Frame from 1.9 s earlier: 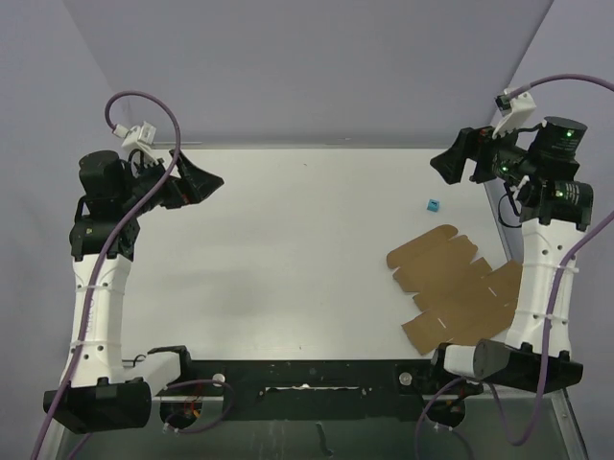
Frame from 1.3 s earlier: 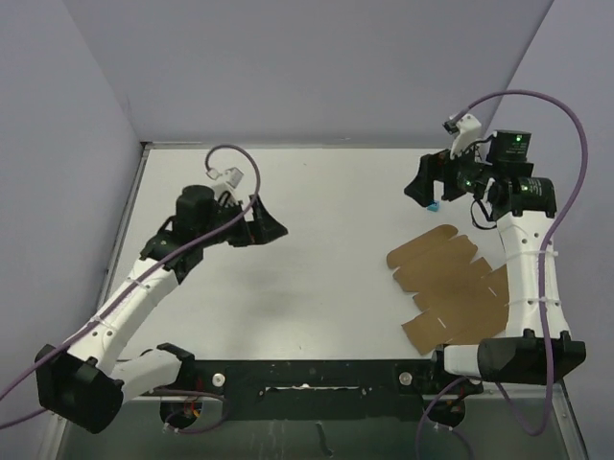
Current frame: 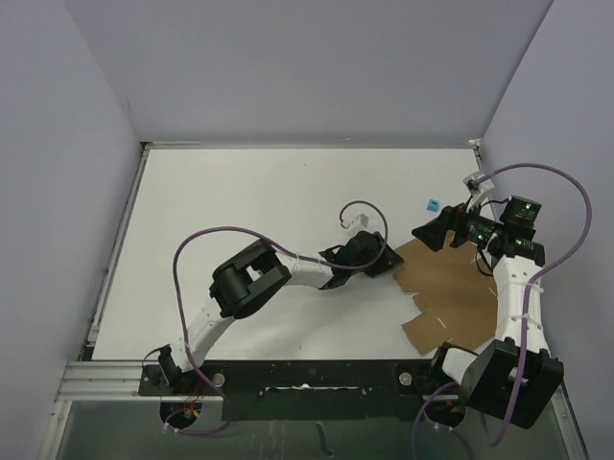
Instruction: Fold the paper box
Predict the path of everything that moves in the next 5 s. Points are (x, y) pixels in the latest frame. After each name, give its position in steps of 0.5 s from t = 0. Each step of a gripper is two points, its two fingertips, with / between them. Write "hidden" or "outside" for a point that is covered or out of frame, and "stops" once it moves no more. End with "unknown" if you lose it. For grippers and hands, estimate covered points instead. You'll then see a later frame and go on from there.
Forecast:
brown cardboard box blank: (457, 291) (412, 297) (346, 263) (331, 275) (338, 292) (342, 293) (343, 294) (344, 294) (343, 291) (341, 284) (345, 275)
robot's left gripper: (392, 264)/(401, 259) (375, 266)/(377, 266) (292, 242)/(293, 243) (282, 257)/(283, 258) (292, 267)/(293, 268) (296, 267)/(296, 268) (296, 267)/(297, 268) (297, 267)/(298, 269) (296, 264)/(297, 266) (276, 252)/(285, 262) (273, 278)/(277, 279)
robot's right gripper: (413, 231)/(435, 220) (412, 230)/(434, 218) (387, 247)/(399, 226) (366, 242)/(375, 219) (373, 251)/(381, 221) (373, 252)/(380, 222) (368, 256)/(370, 234) (366, 254)/(367, 242) (367, 246)/(367, 243) (370, 244)/(371, 242) (377, 239)/(377, 236)

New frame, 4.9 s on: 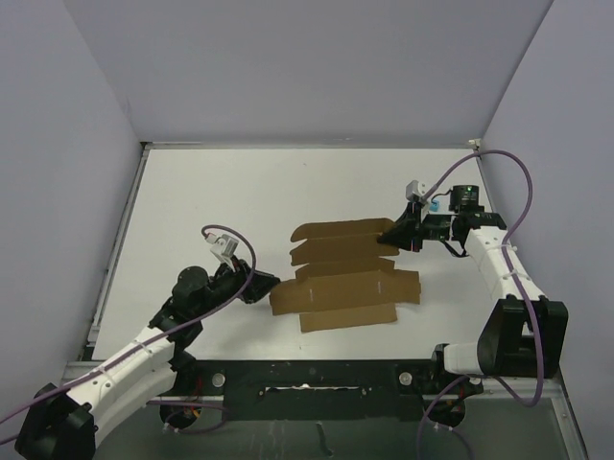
brown cardboard box blank: (345, 275) (344, 275) (343, 274) (342, 274) (340, 270) (339, 269) (340, 268) (342, 263) (345, 258) stops
robot's left gripper: (274, 276)/(279, 278) (277, 275)/(279, 276) (288, 272)/(291, 275) (300, 268)/(303, 274) (305, 265)/(308, 274) (310, 264)/(311, 267) (304, 263)/(307, 268) (255, 255)/(268, 265) (257, 291)/(266, 292) (261, 303)/(268, 303) (269, 310)/(274, 310)
robot's right gripper: (377, 239)/(377, 237) (377, 238)/(377, 236) (376, 238)/(377, 236) (376, 238)/(376, 236) (375, 238)/(375, 236) (375, 238)/(375, 235) (375, 237)/(375, 235) (379, 233)/(380, 231) (383, 230)/(383, 228) stops

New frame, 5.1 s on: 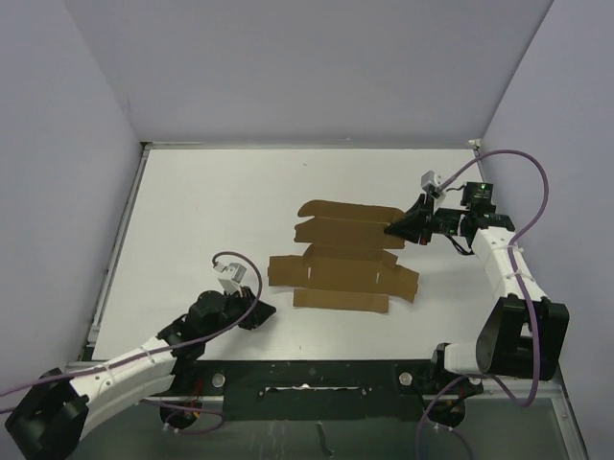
robot's left gripper: (272, 308)/(274, 308) (282, 300)/(284, 301) (303, 300)/(305, 301) (306, 301)/(309, 302) (312, 298)/(313, 299) (312, 300)/(314, 301) (308, 300)/(311, 301) (279, 279)/(292, 285) (254, 279)/(274, 282) (271, 284)/(279, 286) (280, 268)/(281, 269)

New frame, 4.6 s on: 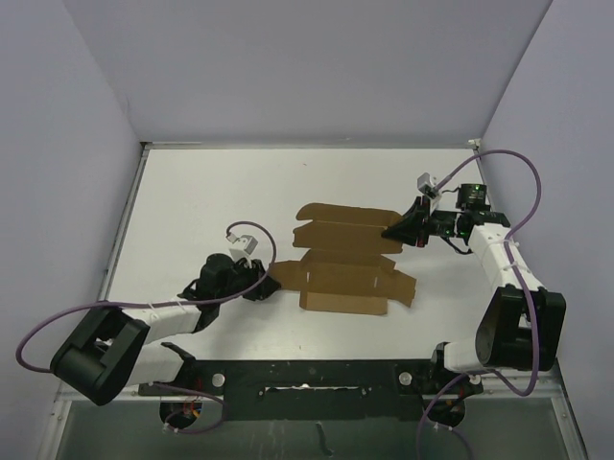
brown cardboard box blank: (345, 259) (341, 251) (336, 245) (333, 253) (333, 255) (335, 255) (342, 252) (345, 251) stops
robot's left gripper: (274, 282)/(280, 284) (279, 267)/(280, 268) (274, 261)/(275, 262) (270, 270)/(272, 271) (269, 272)/(271, 273) (270, 273)/(272, 274) (265, 262)/(278, 269) (257, 262)/(272, 266) (283, 272)/(294, 276) (292, 253)/(303, 260) (302, 246)/(305, 248)
robot's right gripper: (382, 233)/(382, 231) (381, 227)/(381, 226) (371, 232)/(371, 231) (365, 238)/(365, 238) (365, 242)/(365, 241) (370, 238)/(370, 237) (381, 230)/(381, 229) stops

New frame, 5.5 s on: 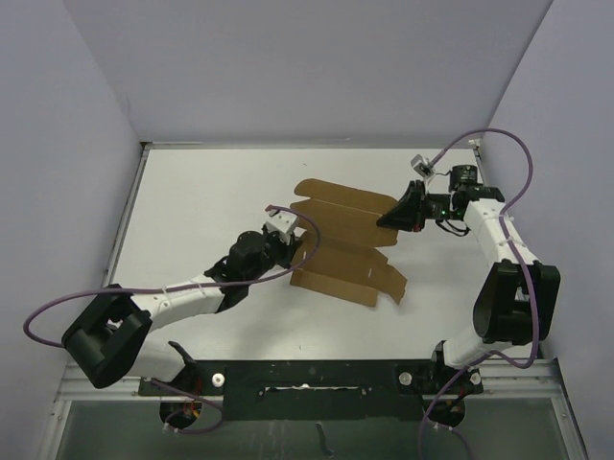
brown cardboard box blank: (342, 242) (340, 250) (339, 262) (339, 261) (339, 249) (338, 239) (338, 243) stops
robot's left gripper: (300, 238)/(302, 239) (278, 237)/(291, 243) (257, 273)/(274, 275) (264, 279)/(274, 279) (276, 265)/(277, 266) (277, 249)/(279, 250) (279, 260)/(281, 261) (286, 266)/(287, 267) (286, 274)/(290, 278) (273, 263)/(286, 276) (245, 250)/(253, 253)
robot's right gripper: (377, 222)/(377, 221) (371, 225)/(372, 223) (371, 233)/(371, 231) (371, 233)/(371, 231) (372, 231)/(372, 230) (371, 229)/(371, 228) (369, 234)/(369, 233) (370, 240)/(370, 239) stops

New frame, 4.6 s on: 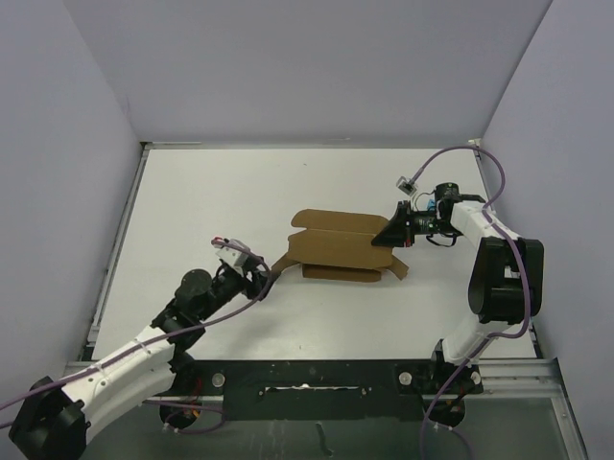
robot's left gripper: (264, 258)/(279, 270) (253, 255)/(260, 258) (276, 259)/(283, 266) (287, 260)/(296, 273) (292, 259)/(303, 273) (295, 255)/(307, 268) (297, 255)/(309, 266) (301, 254)/(309, 259) (301, 251)/(303, 252) (299, 254)/(303, 256) (292, 260)/(307, 266)

